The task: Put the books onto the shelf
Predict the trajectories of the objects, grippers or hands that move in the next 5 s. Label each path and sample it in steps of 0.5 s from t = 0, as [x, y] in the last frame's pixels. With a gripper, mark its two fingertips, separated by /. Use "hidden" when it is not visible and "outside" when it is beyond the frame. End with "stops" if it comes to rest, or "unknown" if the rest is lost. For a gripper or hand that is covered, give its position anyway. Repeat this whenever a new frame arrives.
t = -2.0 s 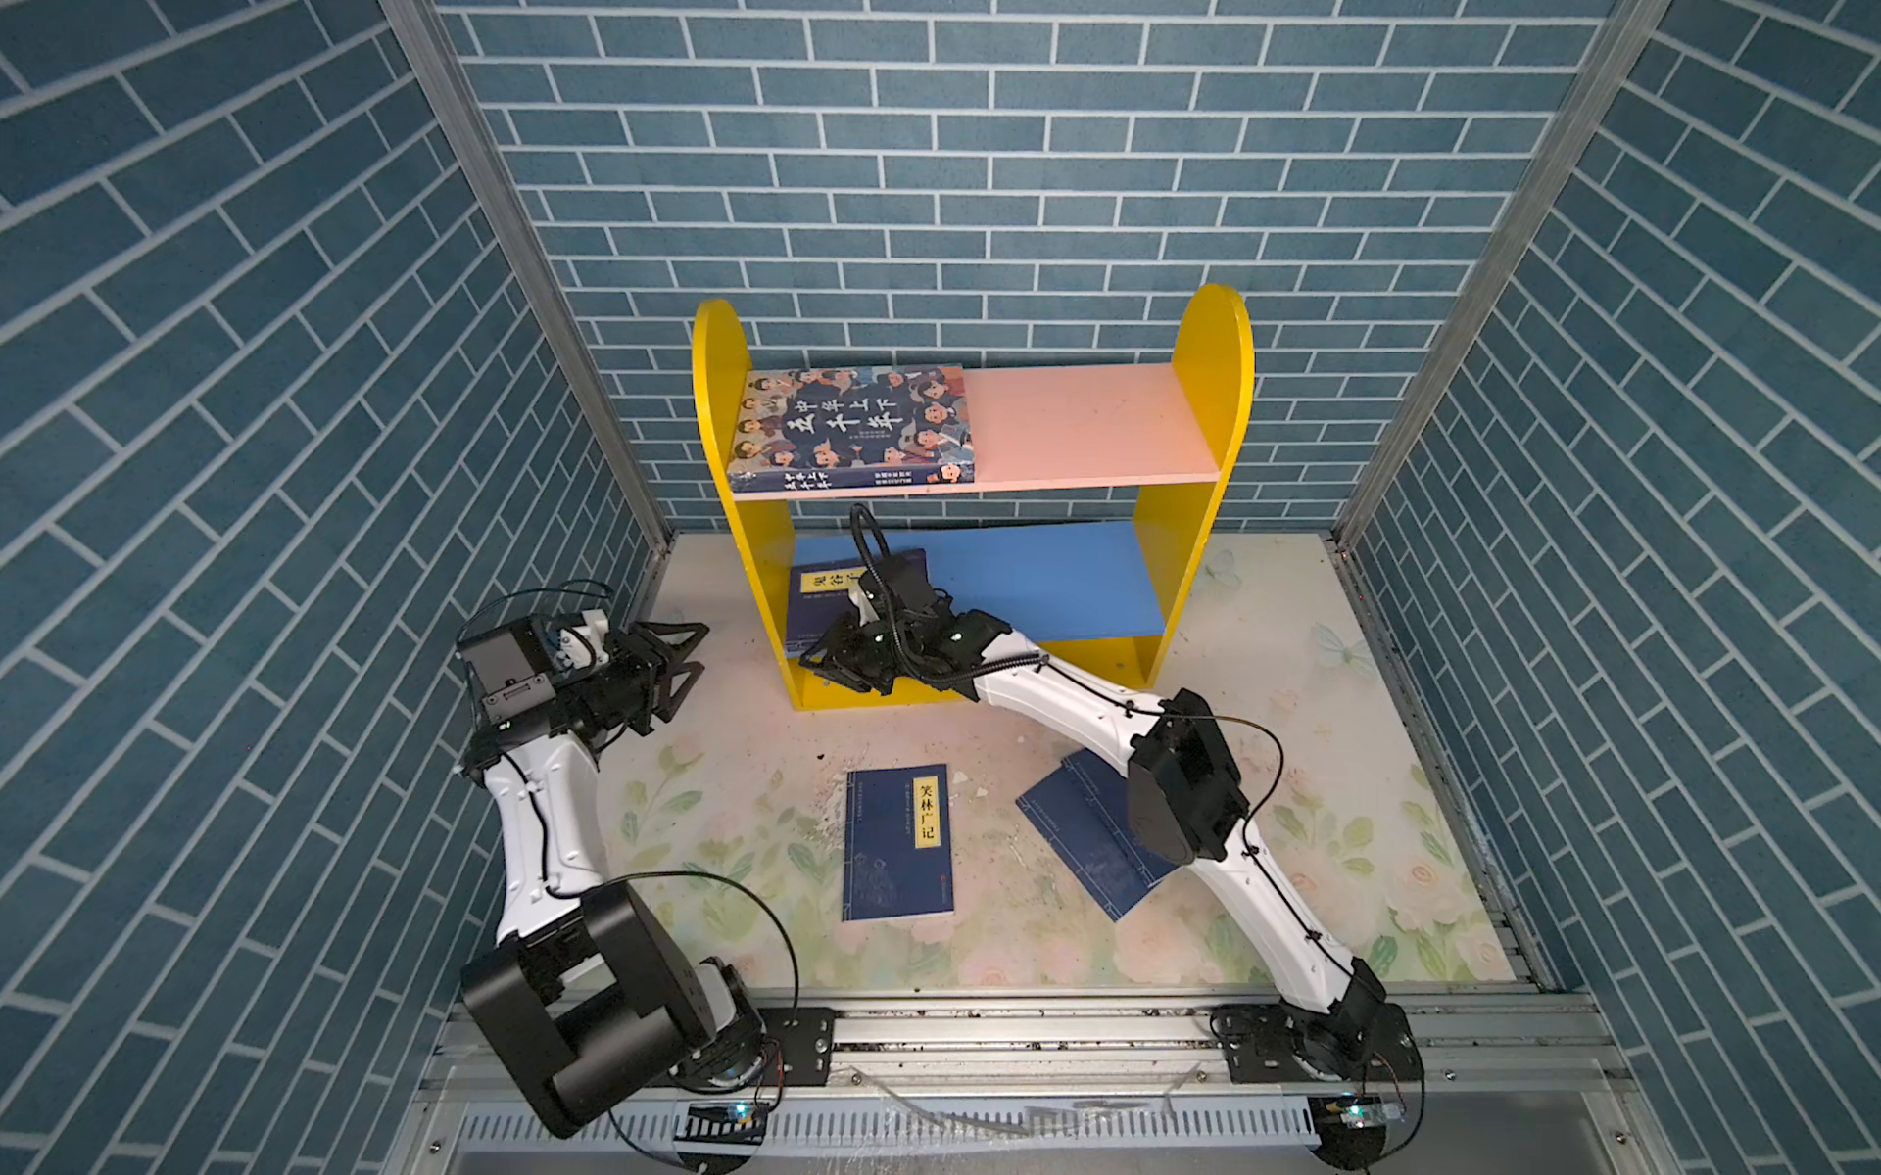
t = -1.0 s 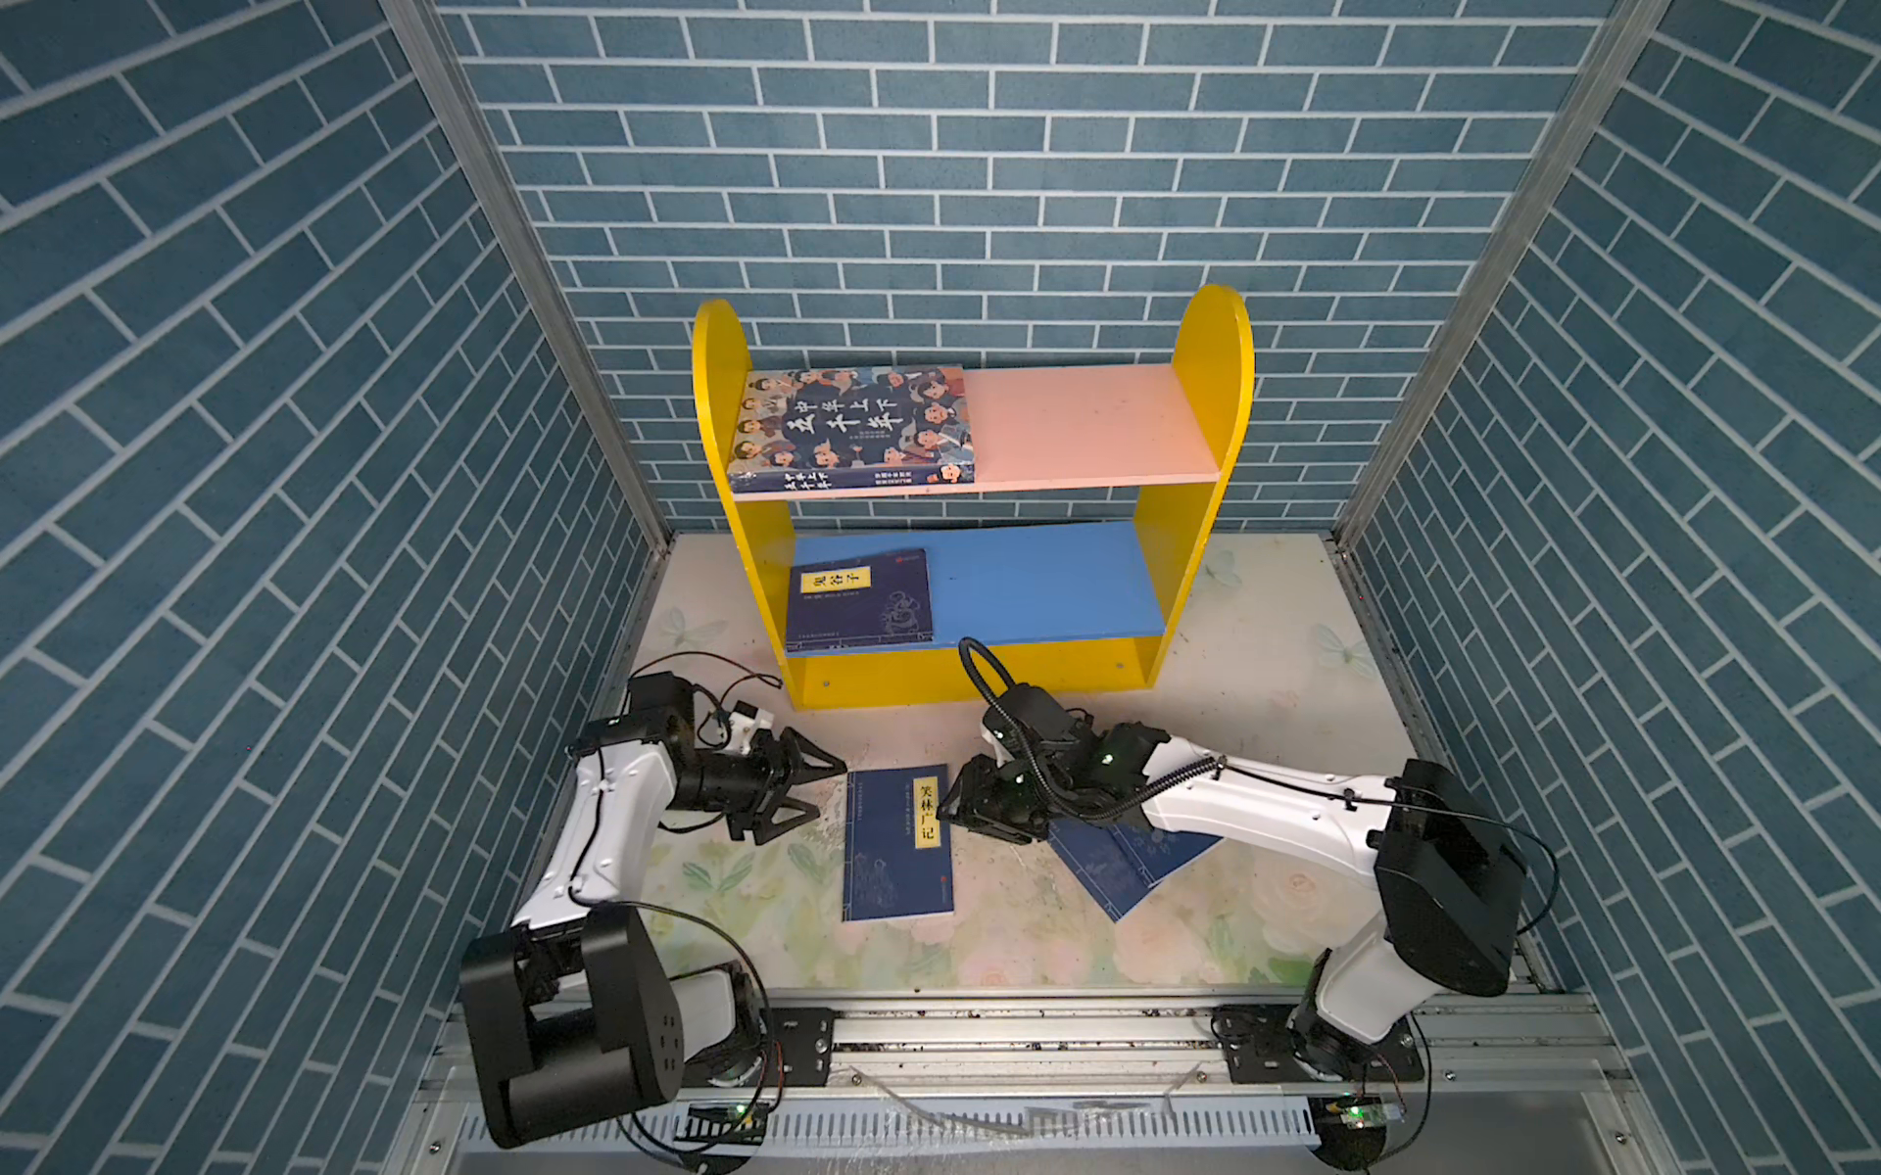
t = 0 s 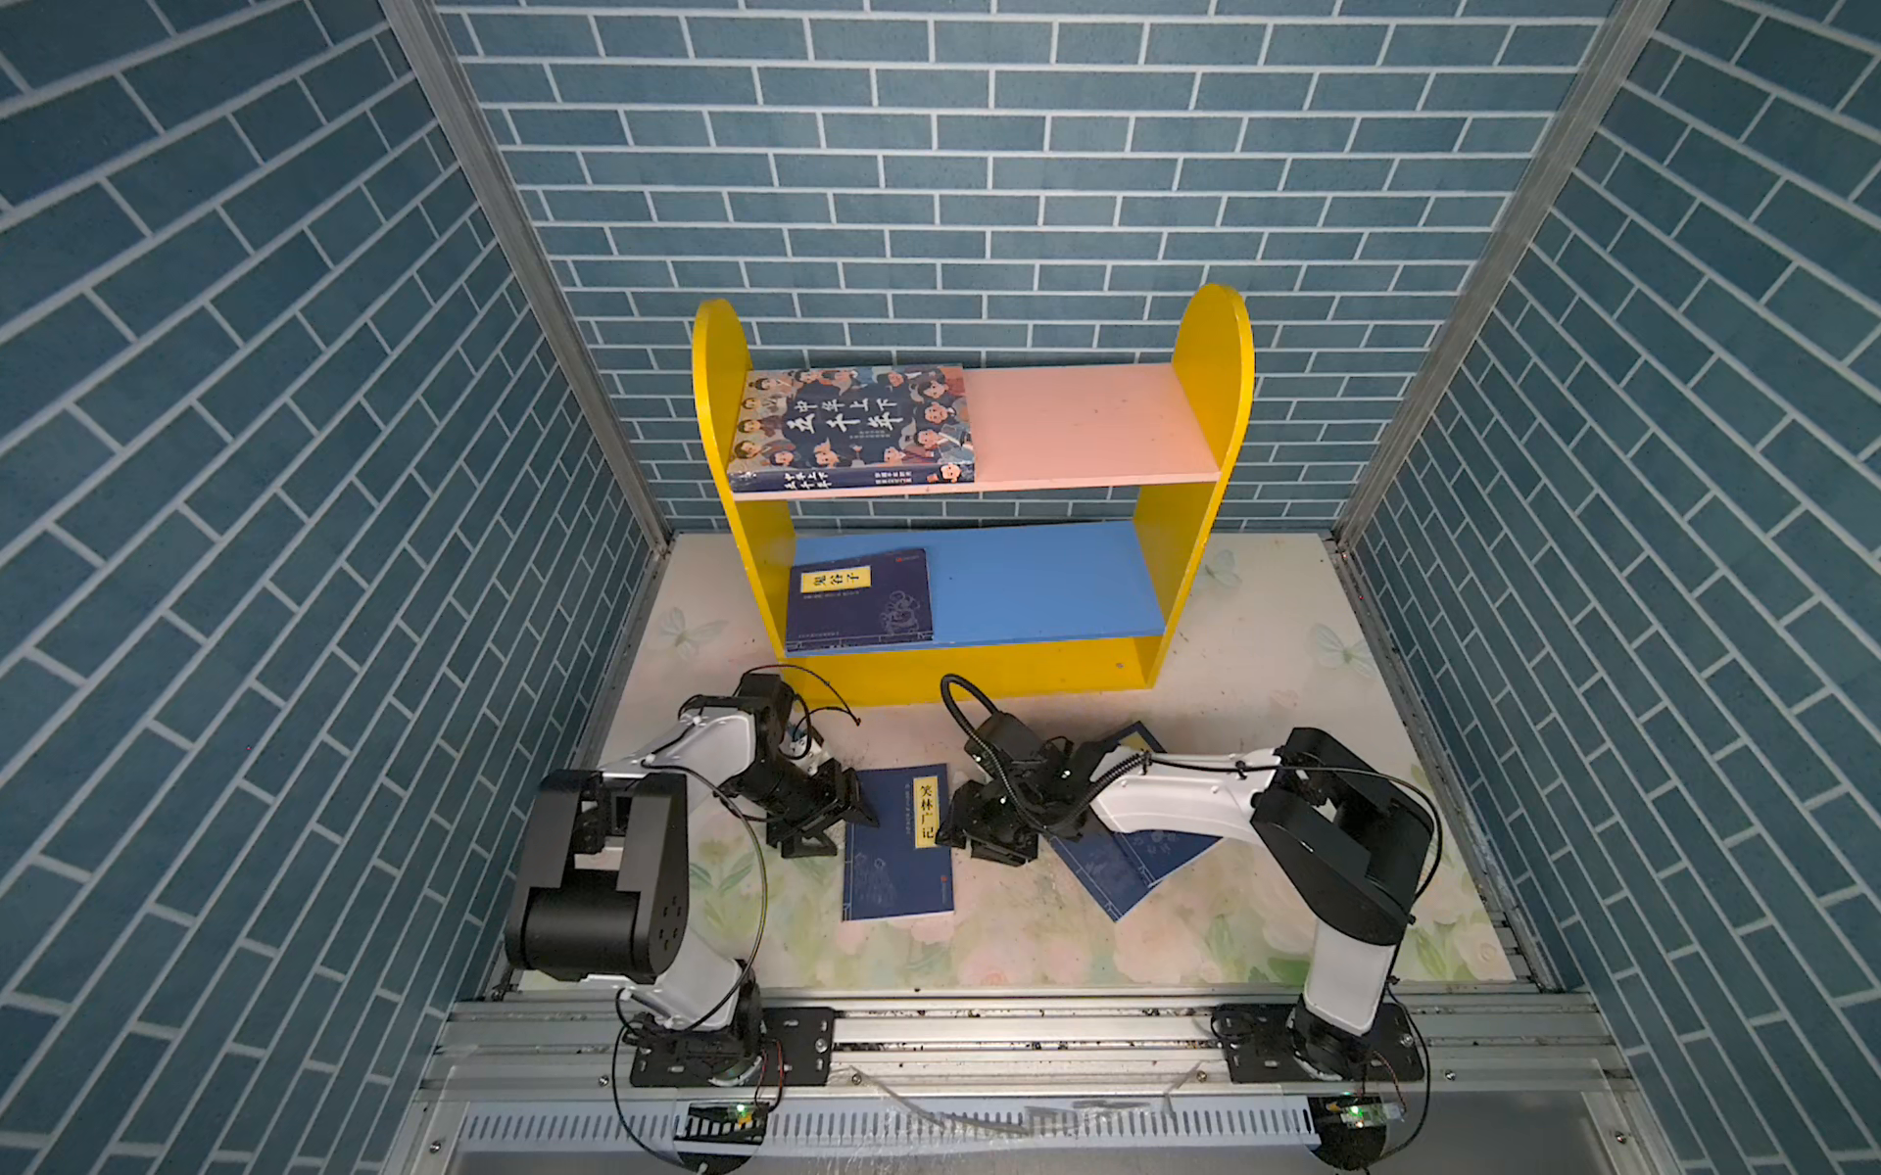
navy book with long yellow label: [896, 840] [906, 838] [914, 837] [911, 834] [912, 832] [915, 824] [919, 817] stops
robot's left gripper: [839, 850]/[879, 825] [855, 858]/[894, 835] [866, 855]/[900, 829] [849, 843]/[887, 825] [861, 837]/[895, 819] [868, 831]/[895, 812] [882, 814]/[904, 796] [885, 813]/[903, 795] [900, 815]/[913, 796] [901, 816]/[908, 806] [895, 814]/[899, 810]

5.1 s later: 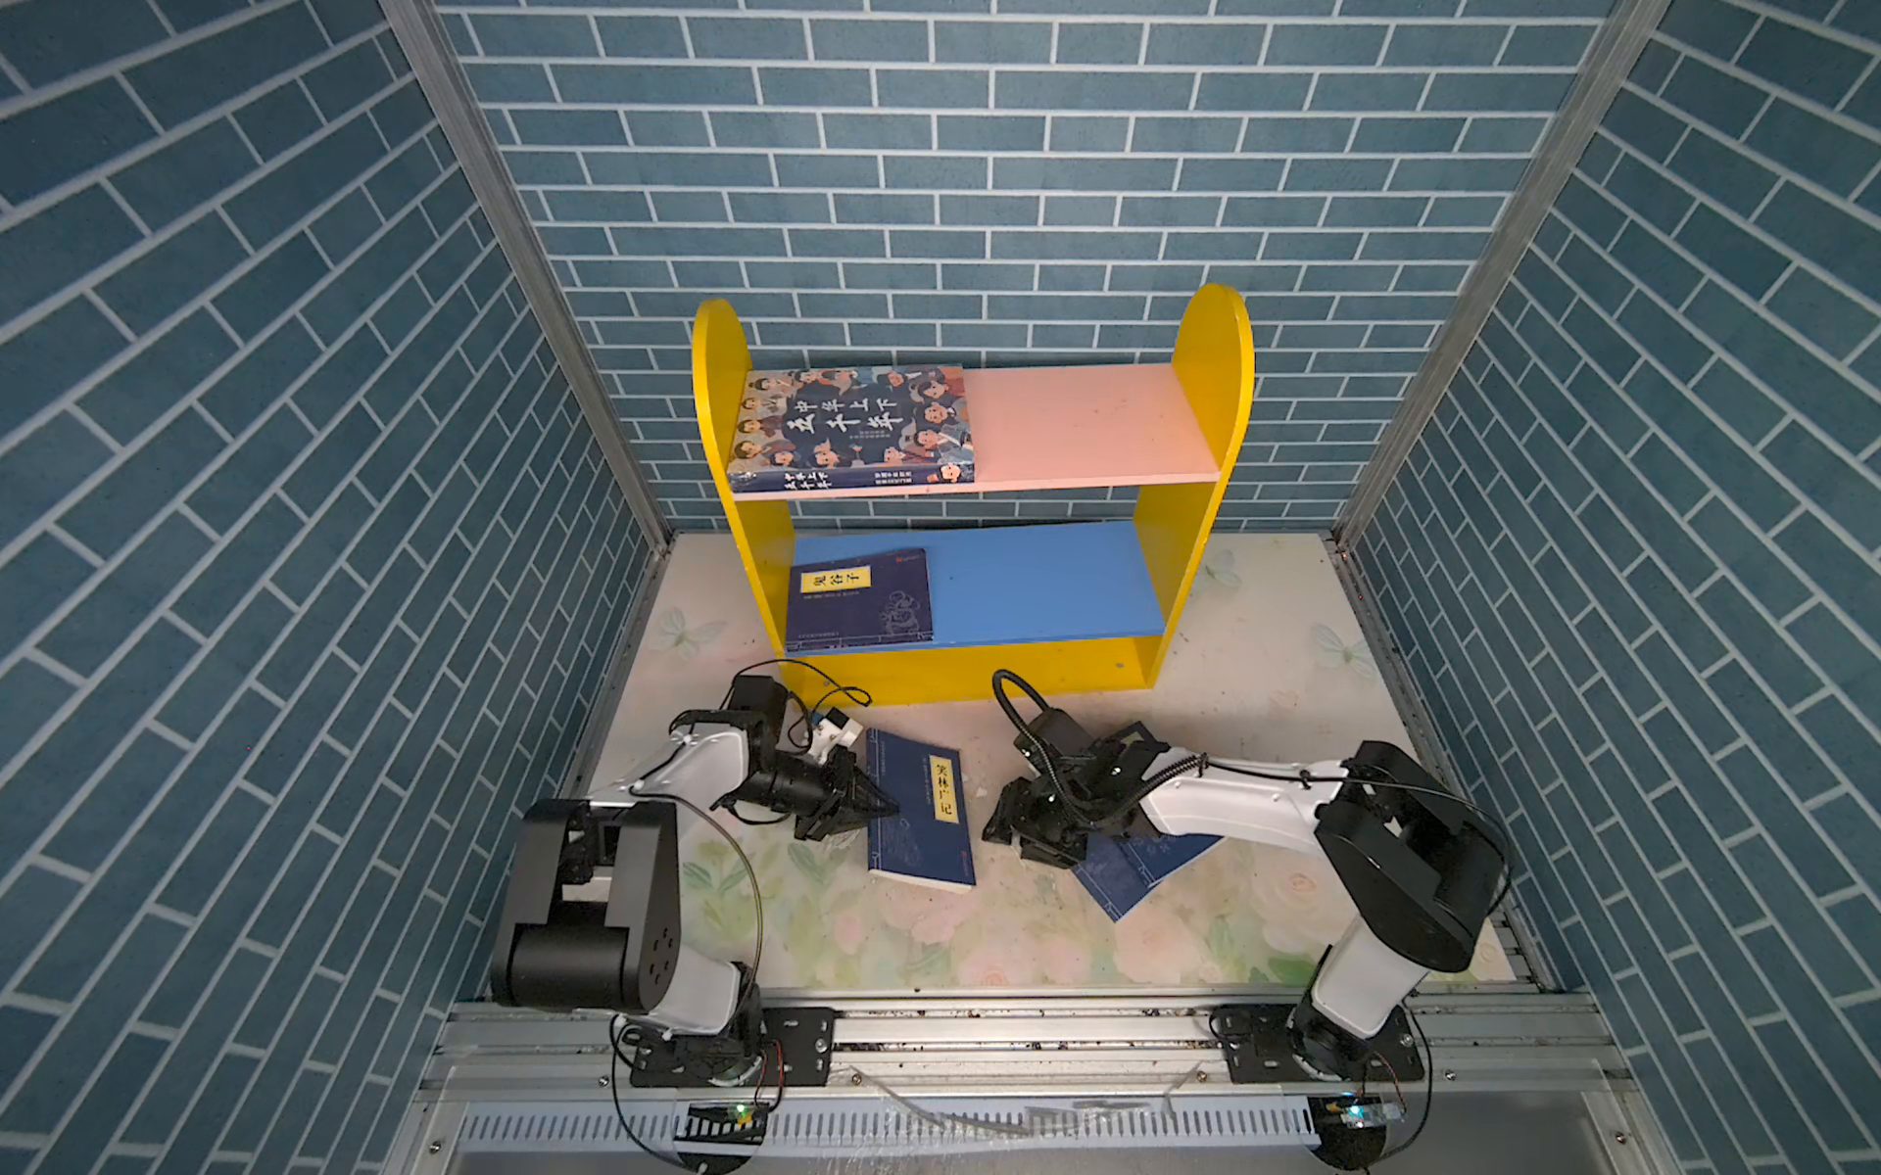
navy book with long yellow label: [917, 808] [932, 781] [917, 673] [885, 634] stops
robot's left gripper: [895, 814]/[899, 810] [902, 791]/[905, 788] [892, 687]/[895, 684] [872, 654]/[874, 650] [867, 638]/[869, 634] [866, 639]/[867, 634] [862, 644]/[864, 628] [854, 640]/[856, 623] stops
robot's right gripper: [985, 836]/[1021, 853] [1023, 793]/[1057, 813] [1016, 744]/[1045, 767] [955, 717]/[981, 738] [905, 672]/[928, 694] [906, 657]/[913, 666] [908, 651]/[911, 655] [921, 652]/[923, 655] [913, 651]/[915, 654] [906, 638]/[916, 658] [897, 643]/[902, 652]

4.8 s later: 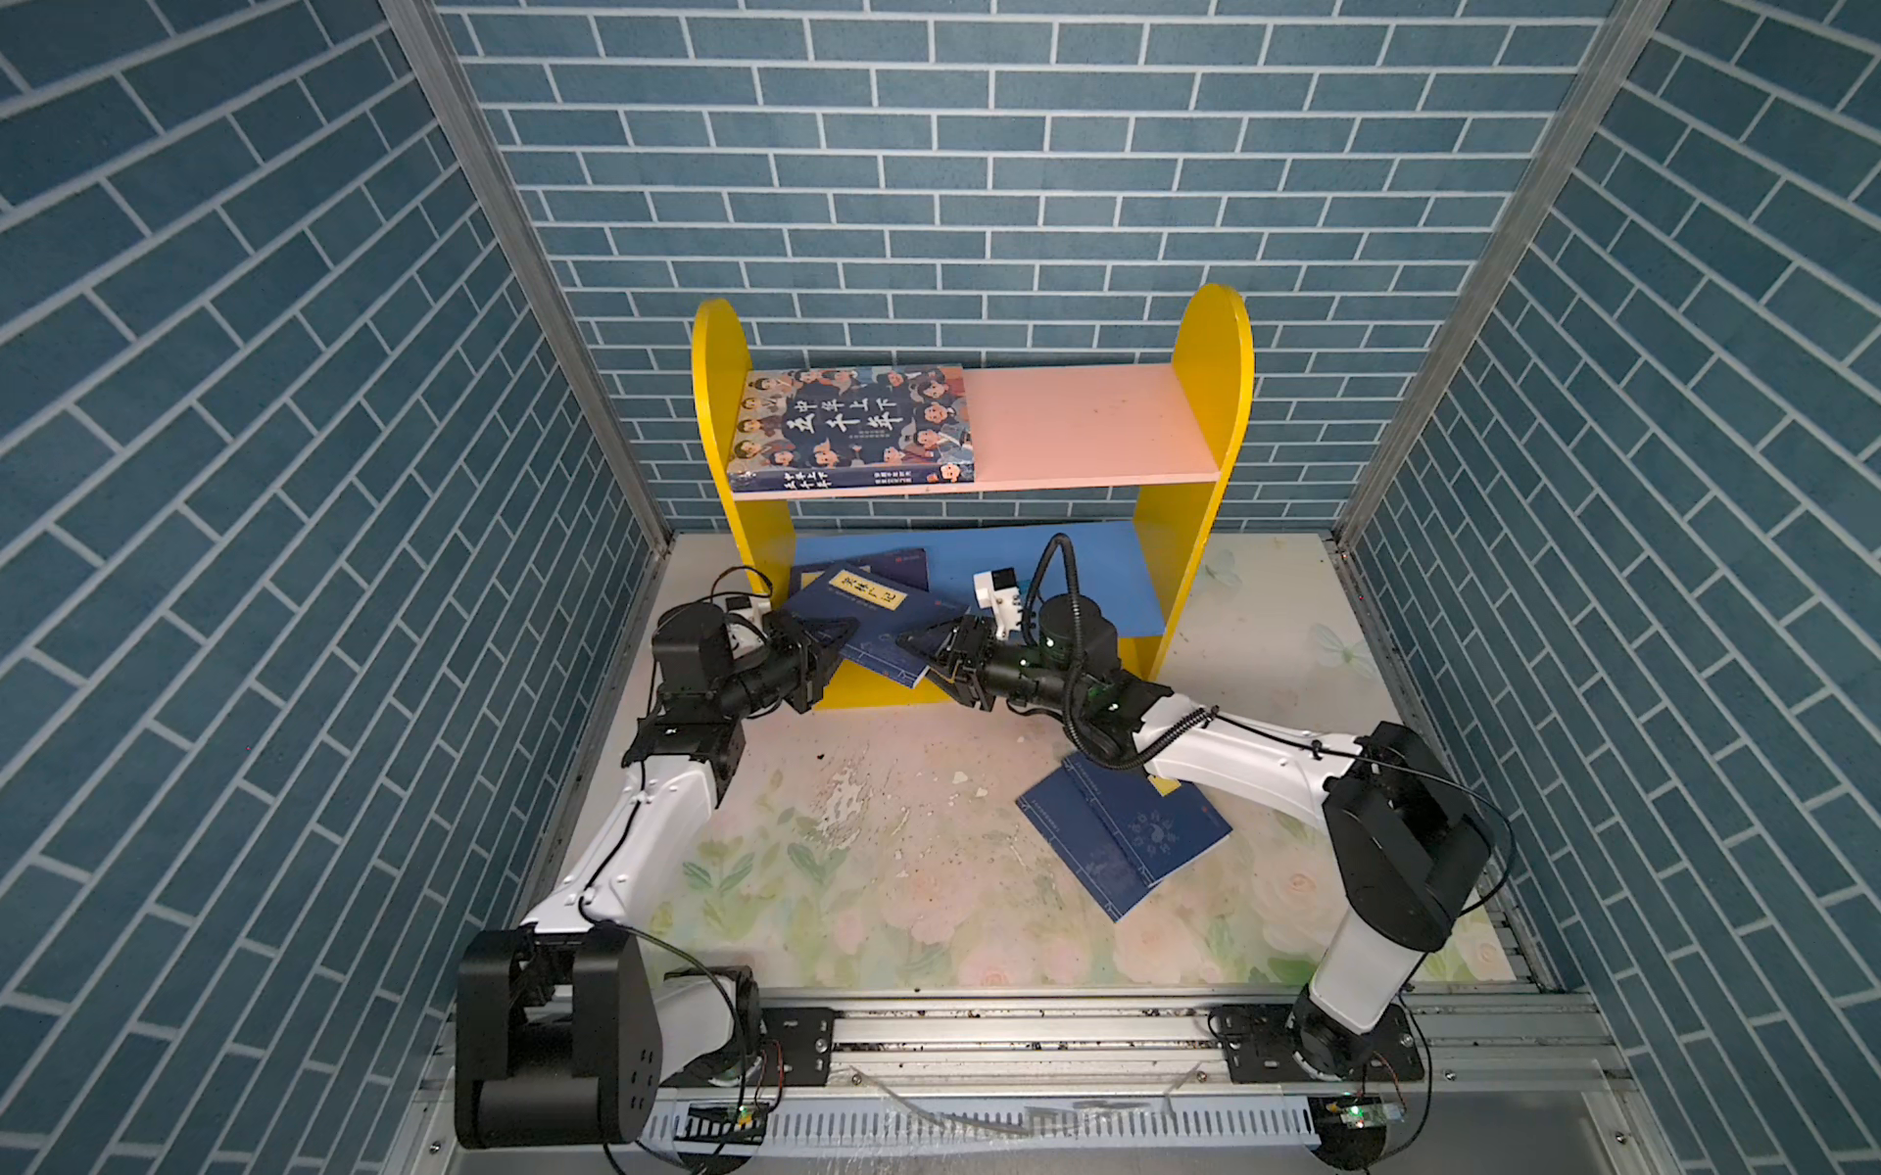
robot's left gripper: [855, 628]/[855, 622] [840, 646]/[841, 623] [822, 658]/[823, 631] stops
robot's right gripper: [897, 639]/[907, 658] [901, 638]/[905, 644] [927, 623]/[931, 628] [926, 606]/[928, 609] [918, 593]/[921, 599] [916, 598]/[930, 616] [930, 595]/[951, 614] [941, 595]/[955, 606] [937, 589]/[947, 597] stops

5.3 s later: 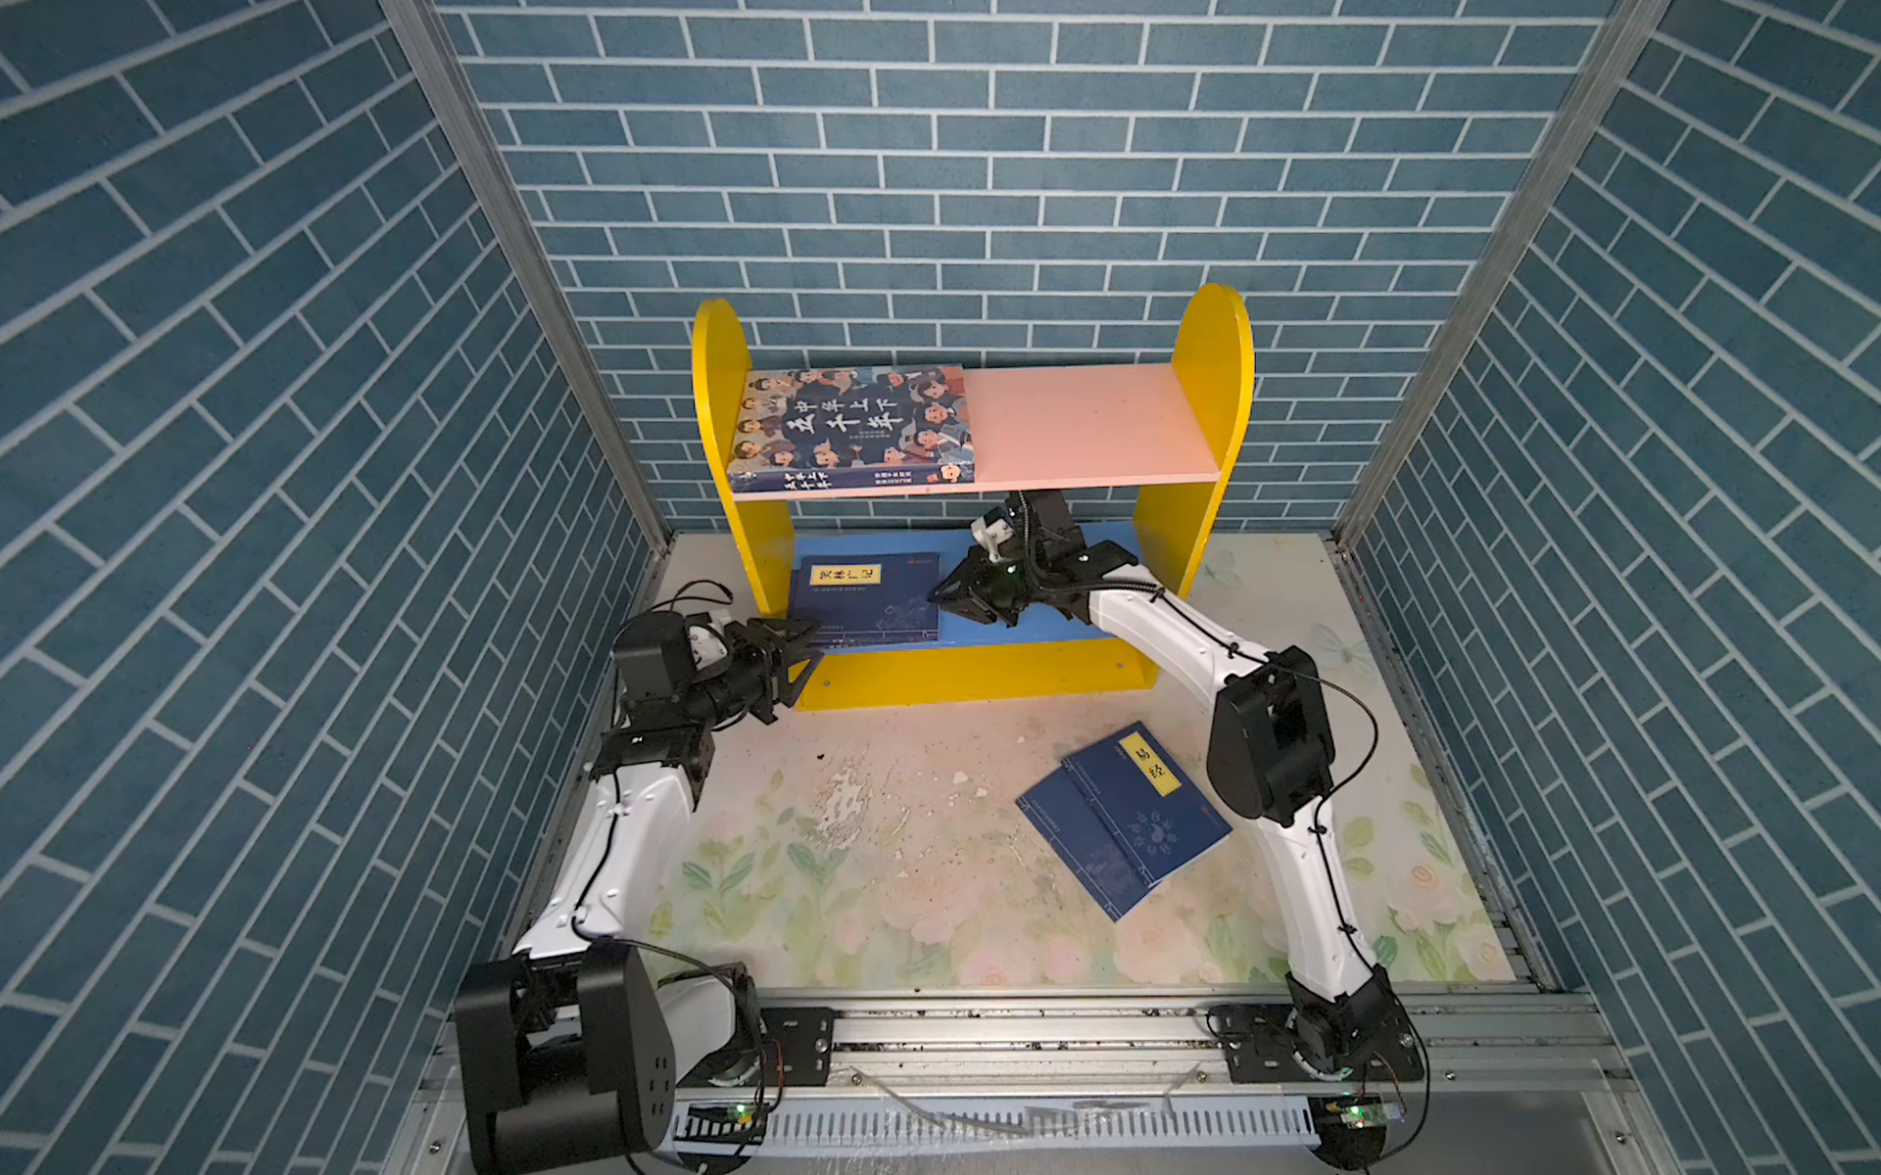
robot's left gripper: [820, 649]/[819, 622] [819, 649]/[819, 621] [819, 649]/[819, 621] [814, 631]/[814, 603] [810, 608]/[812, 583] stops

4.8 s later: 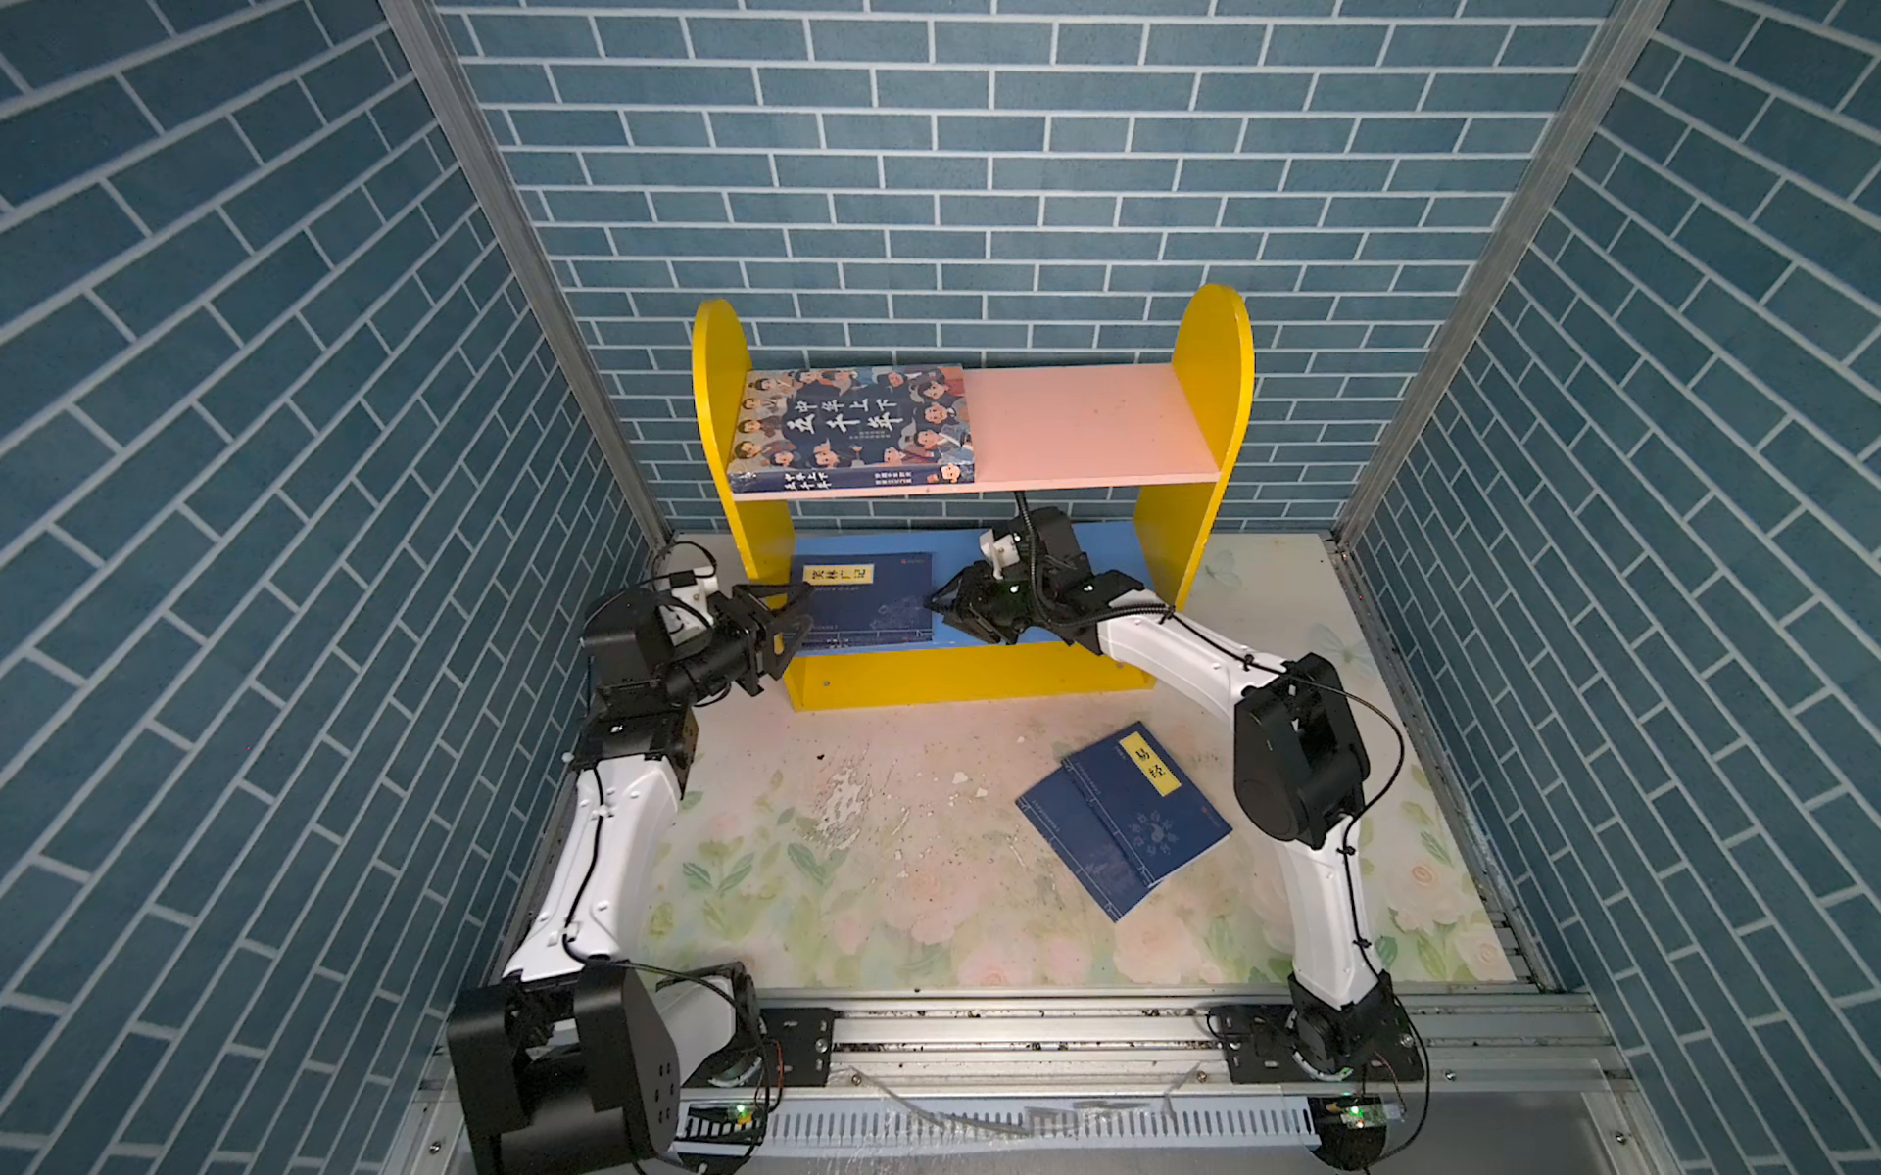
robot's left gripper: [810, 616]/[809, 587] [803, 615]/[803, 586] [803, 617]/[803, 587] [803, 617]/[803, 588] [801, 617]/[801, 588] [800, 615]/[799, 585] [798, 615]/[797, 585] [797, 615]/[795, 585] [802, 630]/[804, 599] [905, 702]/[922, 678] [980, 769]/[1007, 761]
robot's right gripper: [925, 603]/[941, 616] [949, 619]/[957, 626] [914, 644]/[920, 648] [908, 634]/[913, 638] [906, 636]/[911, 640] [902, 645]/[908, 649] [908, 648]/[913, 651] [907, 649]/[912, 653] [951, 685]/[967, 696] [1113, 804]/[1147, 823] [1202, 773]/[1228, 801]

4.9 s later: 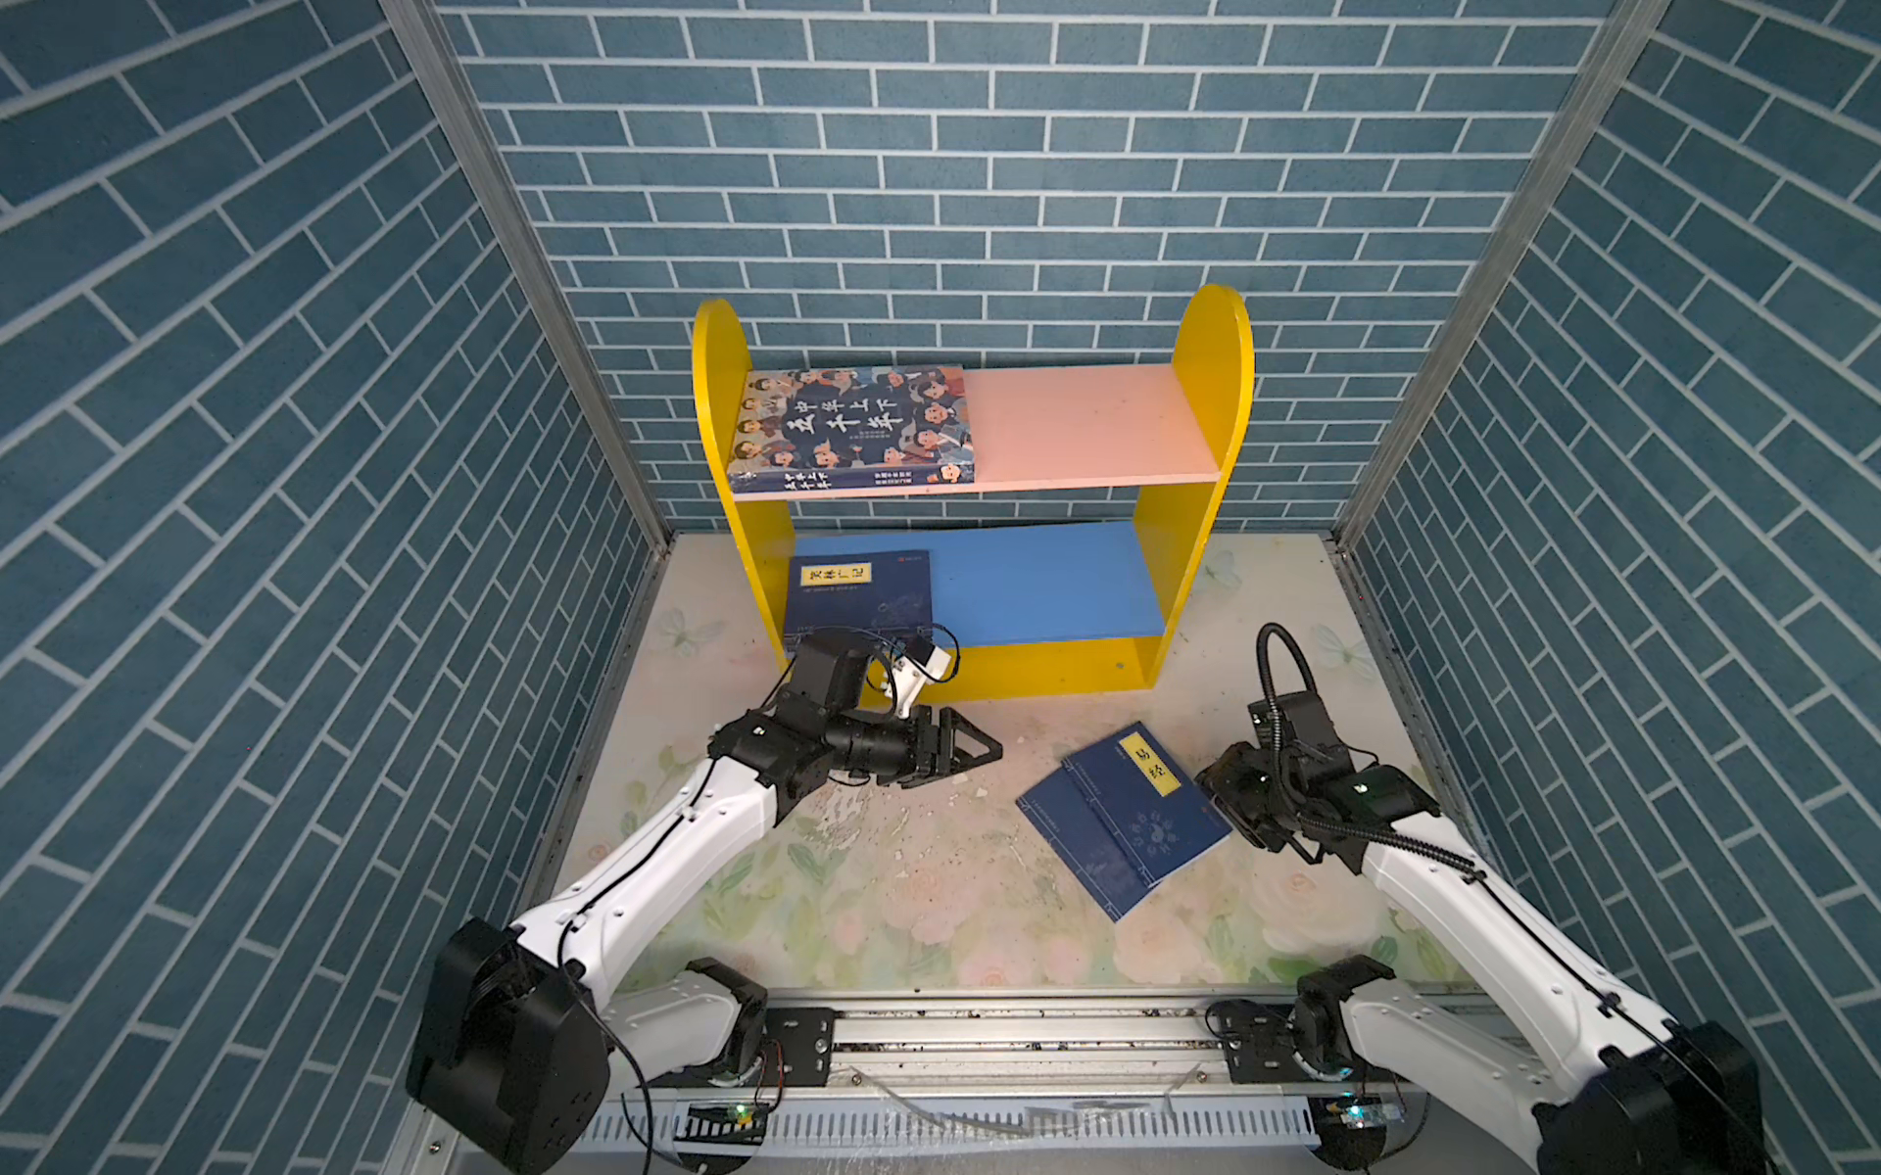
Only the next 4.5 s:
navy book with two-character yellow label: [1146, 799] [1146, 799] [1130, 803] [1097, 815] [1091, 819] [1083, 822] stops
robot's left gripper: [974, 761]/[1000, 752] [985, 778]/[1015, 773] [1004, 782]/[1033, 773] [1009, 803]/[1044, 794] [997, 819]/[1037, 810] [1006, 824]/[1044, 816] [1001, 825]/[1041, 821] [991, 807]/[1032, 804] [1000, 795]/[1039, 793] [1015, 782]/[1047, 779]
robot's right gripper: [1197, 779]/[1224, 806] [1194, 755]/[1217, 780] [1167, 759]/[1189, 783] [1114, 779]/[1137, 799] [1117, 790]/[1141, 810] [1097, 790]/[1120, 806] [1119, 793]/[1143, 810] [1116, 811]/[1141, 828] [1109, 810]/[1130, 825] [1098, 798]/[1118, 812]

